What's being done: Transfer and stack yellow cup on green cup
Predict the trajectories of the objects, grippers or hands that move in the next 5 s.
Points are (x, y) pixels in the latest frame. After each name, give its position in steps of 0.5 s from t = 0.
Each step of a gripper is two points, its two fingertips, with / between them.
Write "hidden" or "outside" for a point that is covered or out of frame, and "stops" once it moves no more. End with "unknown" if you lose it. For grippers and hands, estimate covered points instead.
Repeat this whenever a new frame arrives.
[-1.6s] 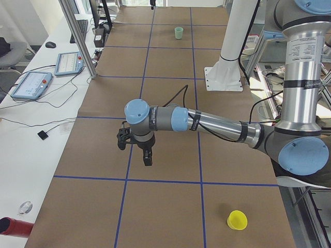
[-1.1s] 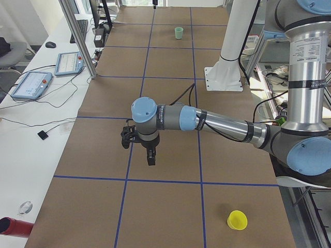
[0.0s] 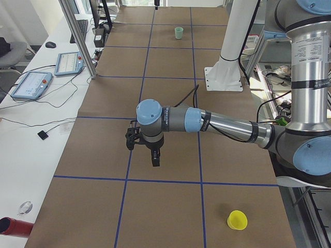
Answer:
robot's left gripper: (157, 163)/(157, 146) (157, 162)/(157, 145) (159, 158)/(156, 141) (162, 157)/(154, 145) (168, 163)/(155, 156) (188, 176)/(171, 176) (208, 187)/(191, 194) (222, 198)/(207, 208) (230, 207)/(216, 219) (237, 211)/(223, 224) (239, 213)/(226, 226)
robot's right gripper: (156, 12)/(158, 9) (157, 13)/(159, 9) (158, 16)/(159, 12) (159, 19)/(159, 15) (159, 20)/(160, 17) (160, 24)/(161, 20) (160, 27)/(160, 23) (161, 29)/(161, 25) stops

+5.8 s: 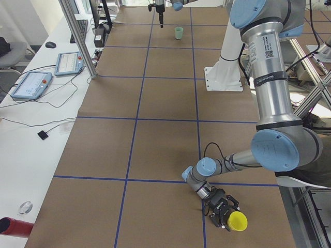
yellow cup: (237, 221) (239, 223) (240, 226) (237, 237) (221, 246) (186, 232) (156, 206) (141, 157) (125, 109) (134, 89) (146, 75)
robot's left gripper: (242, 217)/(230, 231) (244, 218)/(233, 232) (247, 226)/(239, 237) (248, 240)/outside outside outside (152, 216)/(142, 206) (126, 165)/(122, 155) (120, 115)/(121, 107) (136, 80)/(141, 75) (147, 70)/(155, 68)
robot's right gripper: (162, 30)/(162, 26) (162, 30)/(162, 26) (161, 29)/(162, 26) (161, 29)/(162, 26) (161, 29)/(162, 26) (161, 29)/(162, 26) (161, 30)/(161, 26) (160, 31)/(160, 27) (154, 30)/(155, 27) (148, 32)/(150, 29) (151, 39)/(152, 36)

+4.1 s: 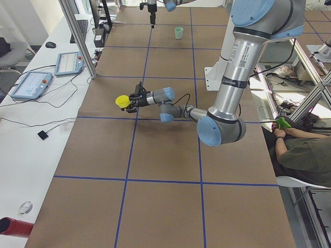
yellow cup: (123, 102) (135, 87) (148, 72) (158, 61) (162, 60) (165, 58) (166, 57) (167, 56) stops
robot's left gripper: (122, 109)/(124, 102) (138, 77)/(143, 72) (149, 70)/(156, 68) (156, 65)/(164, 63) (160, 63)/(168, 60) (164, 62)/(171, 60) (165, 61)/(173, 59) stops
robot's right gripper: (153, 30)/(154, 27) (148, 33)/(150, 31) (151, 39)/(152, 37) (155, 43)/(155, 41) (160, 48)/(160, 46) (164, 52)/(164, 50) (166, 54)/(166, 52) (168, 55)/(168, 54) stops

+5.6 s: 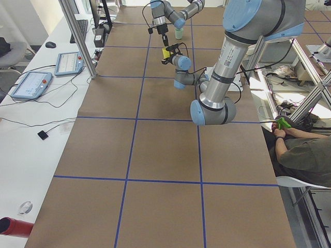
yellow cup: (167, 53) (164, 43) (161, 32) (168, 26) (175, 22) (177, 23) (178, 25) (178, 29) stops
robot's left gripper: (164, 59)/(174, 55) (164, 60)/(174, 56) (164, 63)/(174, 58) (159, 68)/(168, 63) (159, 68)/(167, 63) (159, 68)/(167, 64) (159, 68)/(168, 63) (159, 68)/(168, 63) (159, 68)/(167, 63) (146, 72)/(153, 67) (122, 91)/(128, 86)
robot's right gripper: (168, 53)/(168, 53) (164, 42)/(165, 42) (162, 31)/(162, 31) (170, 25)/(170, 25) (177, 22)/(177, 22) (179, 23)/(179, 23) (180, 23)/(181, 23) (180, 23)/(181, 23) (178, 23)/(182, 20) (167, 22)/(171, 19) (155, 23)/(160, 20)

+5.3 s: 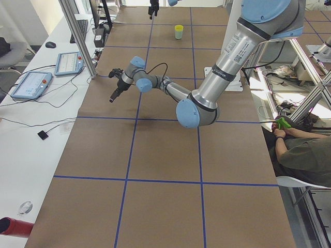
robot's left gripper: (111, 102)/(118, 96) (111, 108)/(116, 97) (118, 125)/(124, 113) (113, 143)/(119, 129) (111, 158)/(117, 142) (116, 172)/(124, 156) (135, 177)/(142, 161) (153, 176)/(158, 158) (153, 174)/(158, 157) (150, 172)/(155, 155) (148, 170)/(153, 153)
robot's right gripper: (151, 22)/(155, 19) (147, 19)/(151, 17) (146, 14)/(149, 11) (149, 14)/(151, 10) (150, 12)/(152, 7) (152, 10)/(153, 5) (153, 9)/(155, 5) (155, 9)/(156, 5) (157, 9)/(159, 5) (161, 10)/(162, 5) (164, 10)/(165, 5)

